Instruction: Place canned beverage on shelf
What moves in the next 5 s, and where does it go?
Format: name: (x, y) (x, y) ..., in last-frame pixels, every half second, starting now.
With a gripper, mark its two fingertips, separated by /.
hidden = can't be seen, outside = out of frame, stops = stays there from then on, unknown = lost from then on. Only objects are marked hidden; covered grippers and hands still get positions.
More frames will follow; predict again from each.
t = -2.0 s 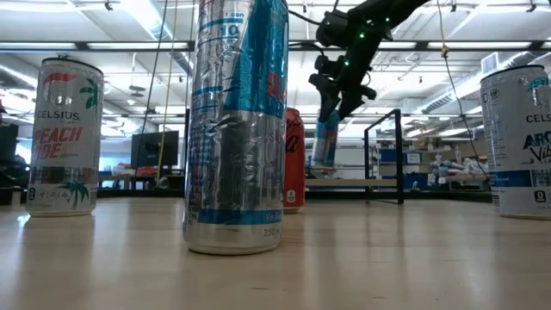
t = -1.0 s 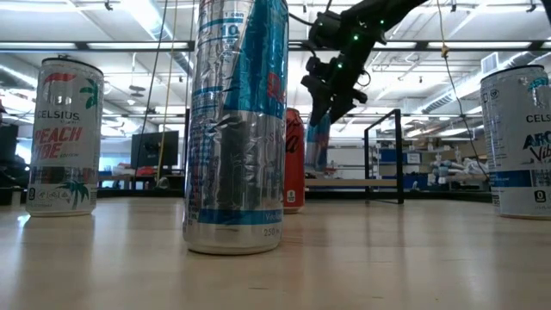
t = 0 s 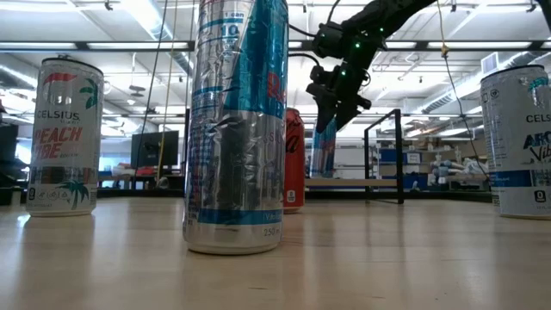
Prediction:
blue and silver Red Bull can: (324, 147) (324, 148) (325, 149) (325, 149) (325, 149) (324, 149) (324, 149) (322, 149) (314, 149) (303, 149) hidden
robot's right gripper: (319, 131)/(332, 132) (318, 131)/(333, 132) (314, 127)/(331, 128) (318, 99)/(336, 103) (339, 113)/(354, 113) (340, 129)/(349, 128) (336, 127)/(344, 127) (335, 127)/(344, 127) (327, 136)/(336, 137) (316, 139)/(324, 140) (306, 144)/(314, 145)

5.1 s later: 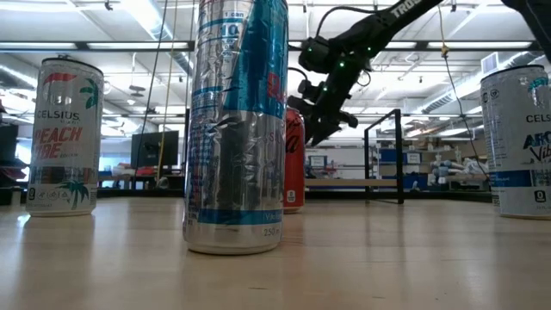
robot's right gripper: (302, 143)/(311, 145) (295, 139)/(303, 142) (289, 134)/(297, 137) (284, 135)/(292, 138) (279, 104)/(286, 110) (286, 77)/(293, 83) (293, 77)/(304, 84) (291, 77)/(307, 87) (282, 45)/(288, 72) (285, 33)/(289, 68) (288, 30)/(296, 65)

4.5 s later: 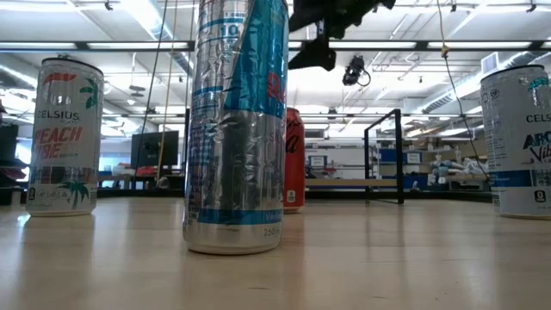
red Coca-Cola can: (278, 160) (278, 160) (278, 160) (278, 160) (278, 160) (278, 160) (277, 160) (277, 160) (275, 152) (275, 119) (283, 80)
robot's left gripper: outside outside outside outside outside (152, 5)/outside (151, 27)/(163, 14) (142, 43)/(154, 30) (144, 71)/(155, 60) (169, 88)/(177, 72) (188, 67)/(190, 44)
robot's right gripper: (285, 33)/(289, 68) (288, 30)/(296, 65) (288, 65)/(301, 91) (289, 88)/(296, 107) (287, 94)/(292, 109) (281, 103)/(284, 113) (276, 117)/(280, 126) (272, 137)/(278, 142) (271, 141)/(278, 144) (272, 98)/(279, 105) (283, 63)/(291, 69)

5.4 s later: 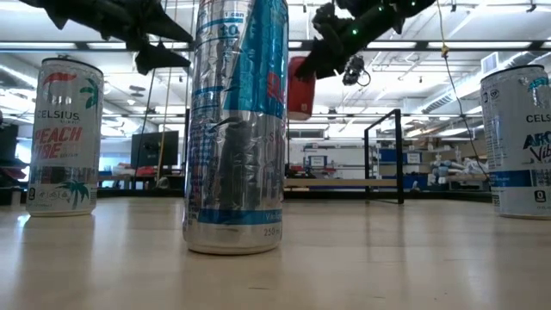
red Coca-Cola can: (298, 89) (311, 124) (310, 134) (309, 145) (308, 151) stops
robot's right gripper: (296, 73)/(302, 80) (305, 110)/(310, 114) (303, 123)/(308, 127) (298, 134)/(305, 136) (300, 136)/(307, 137) (299, 142)/(308, 143) (305, 142)/(312, 144) (306, 145)/(313, 147) (307, 146)/(314, 147) (305, 127)/(312, 130) (313, 79)/(321, 88)

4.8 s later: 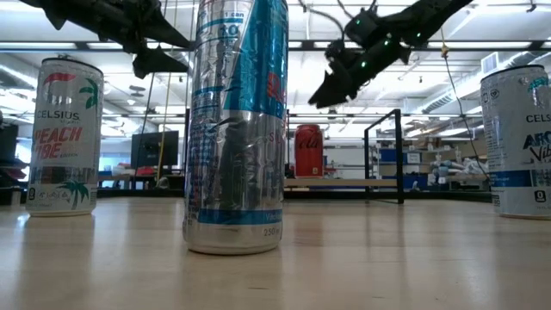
white and blue Celsius Arctic Vibe can: (523, 143) (523, 143) (523, 143) (523, 143) (523, 143) (523, 143) (523, 143) (522, 143) (519, 144) (481, 121) (420, 85)
robot's right gripper: (309, 100)/(316, 106) (335, 57)/(339, 72) (387, 42)/(384, 68) (439, 31)/(427, 65) (489, 25)/(466, 62) (520, 28)/(483, 64) (532, 48)/(485, 76) (542, 82)/(493, 103) (538, 96)/(499, 109) (513, 88)/(481, 100) (431, 44)/(412, 56)

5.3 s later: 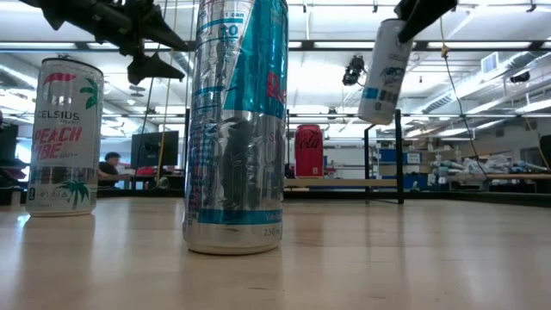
white and blue Celsius Arctic Vibe can: (387, 71) (366, 98) (350, 113) (353, 127) (355, 133) (358, 142) stops
robot's right gripper: (399, 43)/(389, 50) (372, 77)/(369, 79) (352, 93)/(352, 95) (354, 103)/(355, 108) (354, 109)/(356, 113) (357, 118)/(359, 123) (356, 122)/(359, 126) stops

